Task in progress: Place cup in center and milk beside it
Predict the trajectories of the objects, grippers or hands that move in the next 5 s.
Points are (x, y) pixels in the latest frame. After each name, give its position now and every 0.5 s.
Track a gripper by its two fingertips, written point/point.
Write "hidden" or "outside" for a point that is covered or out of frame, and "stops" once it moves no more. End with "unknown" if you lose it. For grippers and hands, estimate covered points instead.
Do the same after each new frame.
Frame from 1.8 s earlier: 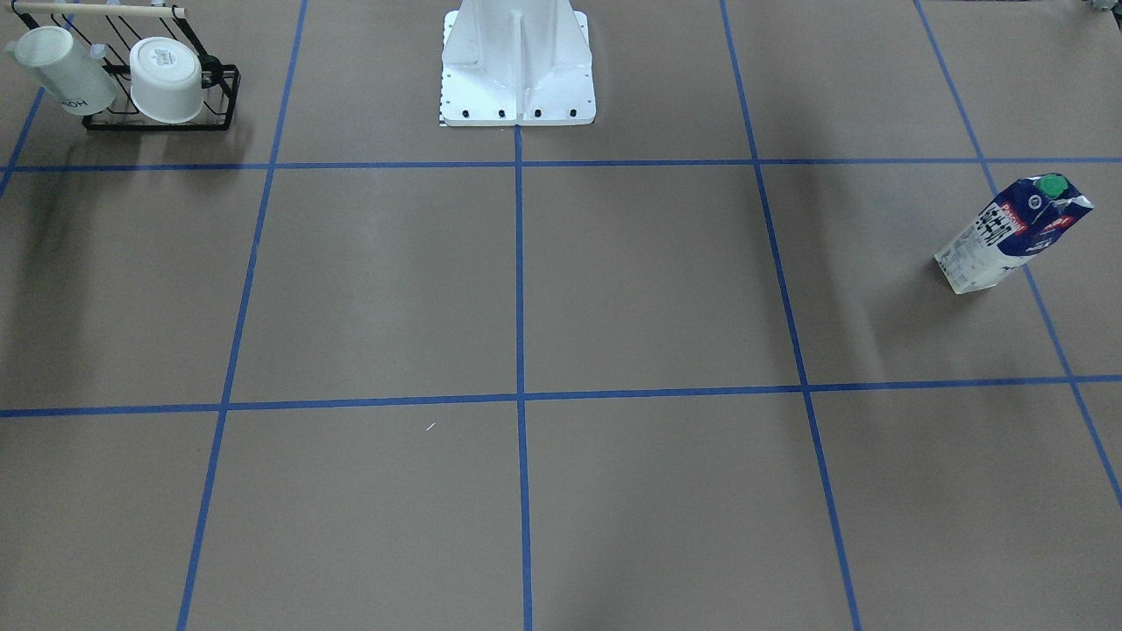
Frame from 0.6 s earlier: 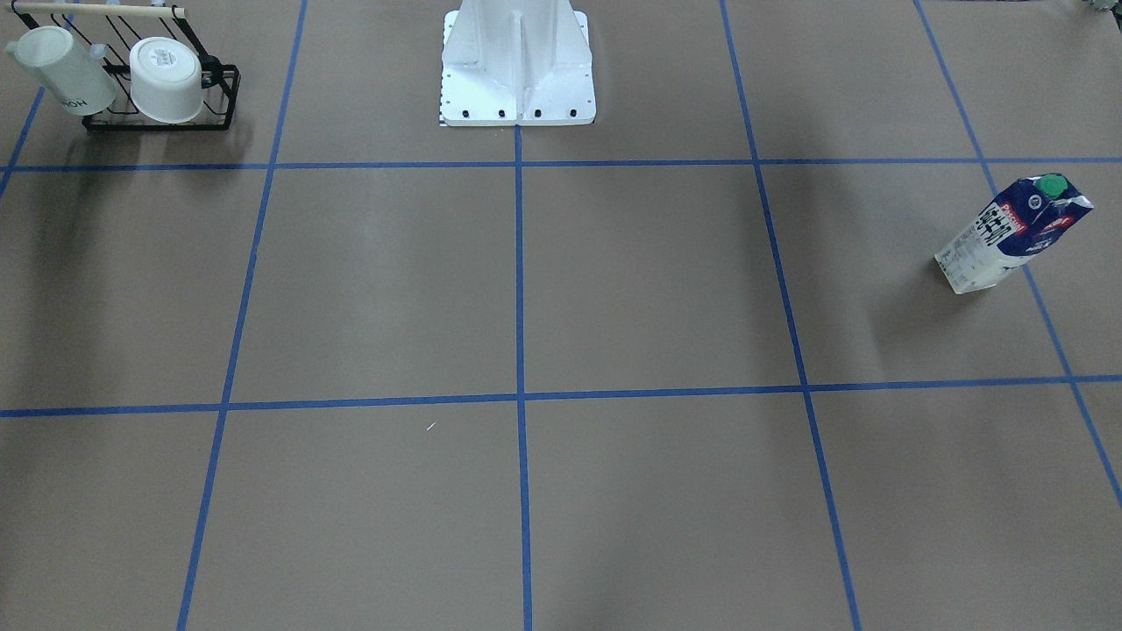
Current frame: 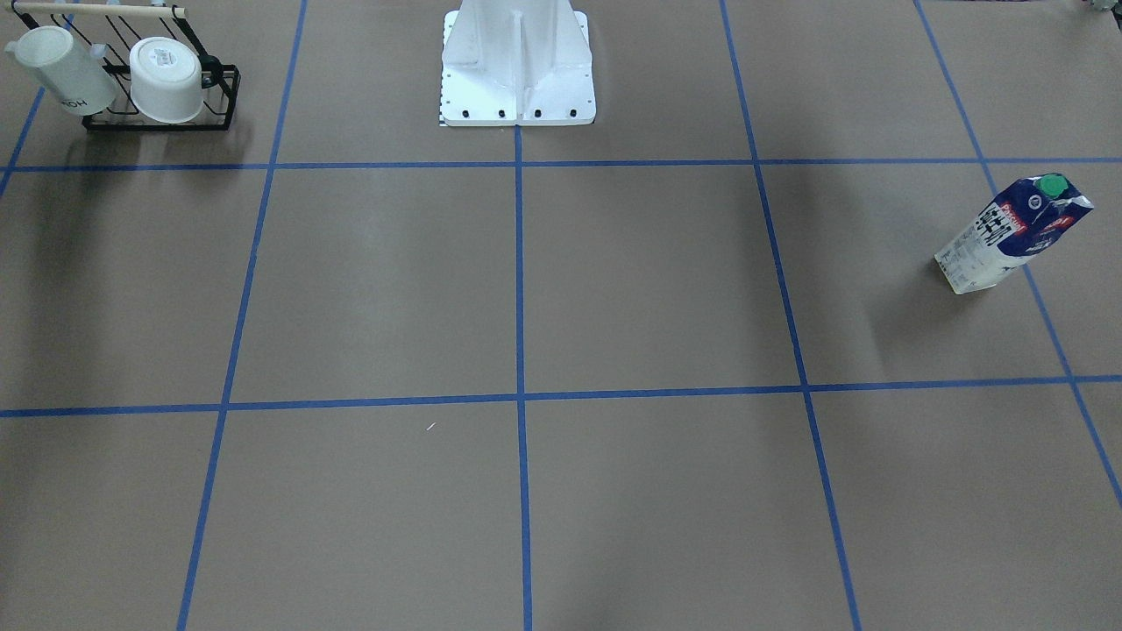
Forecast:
white cup: hidden hidden hidden hidden hidden hidden hidden (279, 359) (368, 320) (484, 269) (512, 260)
left gripper: outside outside outside outside outside outside outside (287, 335)/(305, 335) (380, 302)/(396, 302) (501, 259)/(516, 259) (527, 256)/(555, 256)

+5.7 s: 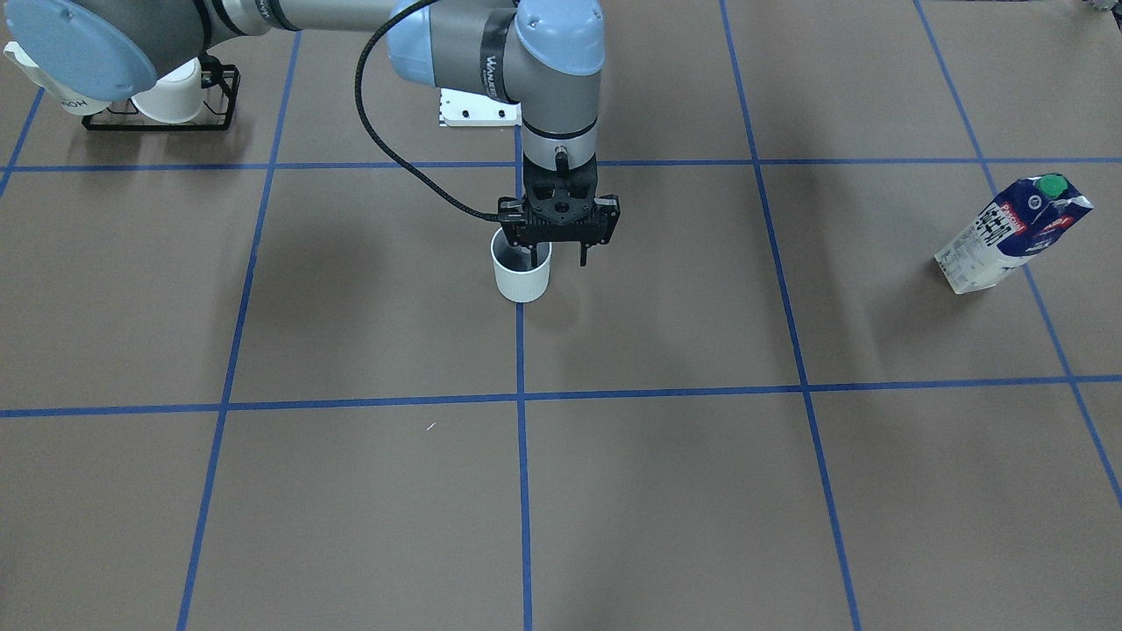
blue and white milk carton: (1012, 233) (1012, 233) (1012, 233) (1012, 233) (1012, 233) (1012, 233) (1012, 233) (1011, 233) (1007, 234) (997, 236) (978, 241)
left gripper: (533, 266)/(584, 265) (303, 337)/(361, 337) (84, 405)/(149, 407) outside outside outside outside outside outside outside outside
right gripper: outside outside outside outside outside outside outside (1036, 196)/(1093, 202) (1028, 197)/(1071, 203) (1018, 200)/(1051, 205) (1002, 205)/(1035, 210)

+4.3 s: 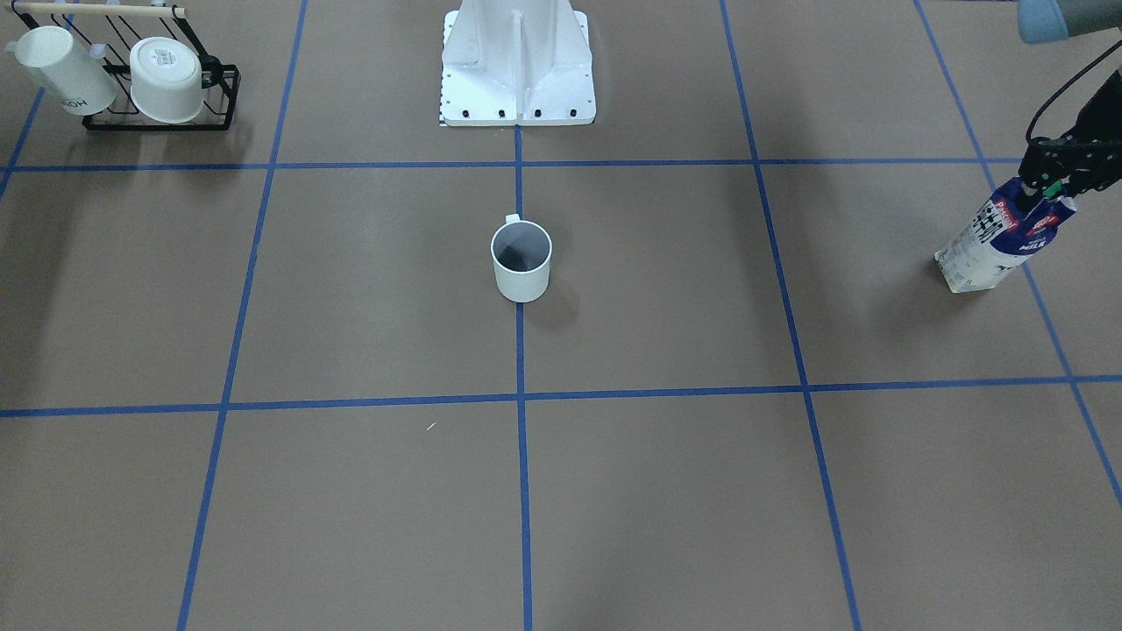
blue and white milk carton: (1005, 235) (985, 239) (965, 243) (880, 252) (749, 257) (654, 249) (596, 244) (588, 241) stops
right gripper: (1024, 198)/(1057, 203) (1008, 203)/(1041, 208) (992, 208)/(1025, 213) (902, 215)/(938, 220) (758, 220)/(796, 224) (647, 217)/(685, 220) (578, 215)/(624, 217) (566, 212)/(627, 216) (572, 211)/(647, 217) (650, 217)/(734, 224) outside

